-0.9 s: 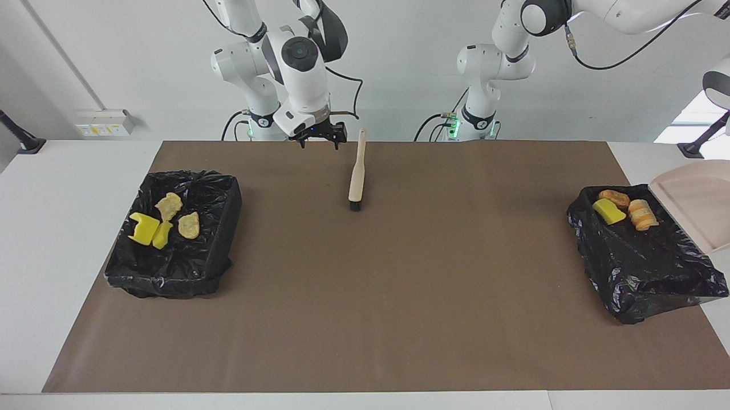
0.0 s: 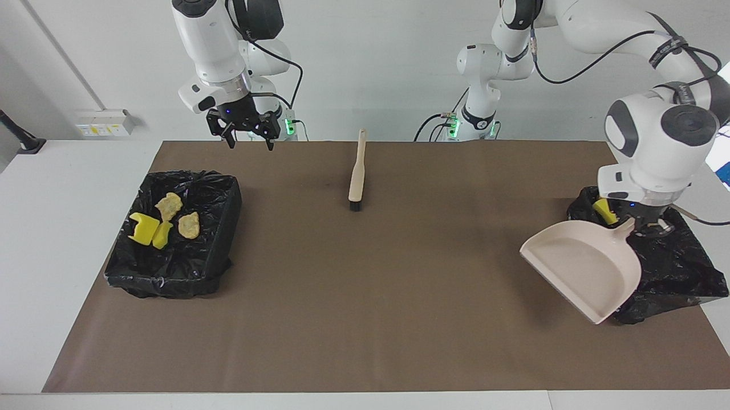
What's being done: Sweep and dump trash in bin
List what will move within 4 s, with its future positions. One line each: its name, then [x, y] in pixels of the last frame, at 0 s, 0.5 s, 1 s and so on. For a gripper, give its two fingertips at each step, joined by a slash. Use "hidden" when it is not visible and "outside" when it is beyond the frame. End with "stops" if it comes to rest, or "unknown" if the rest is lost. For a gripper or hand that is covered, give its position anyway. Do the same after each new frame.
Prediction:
beige plastic dustpan: [584, 265] [510, 287] [465, 290] [417, 285] [399, 287] stops
robot's left gripper: [622, 225]/[634, 234] [520, 239]/[532, 244] [461, 243]/[473, 245] [408, 242]/[418, 243] [394, 245]/[409, 247] [392, 234]/[424, 238] [456, 217]/[491, 219] [531, 175]/[570, 177] [573, 131]/[614, 134]
robot's right gripper: [235, 146]/[270, 148] [212, 145]/[250, 148] [162, 148]/[204, 150] [169, 134]/[210, 136] [167, 133]/[208, 135] stops

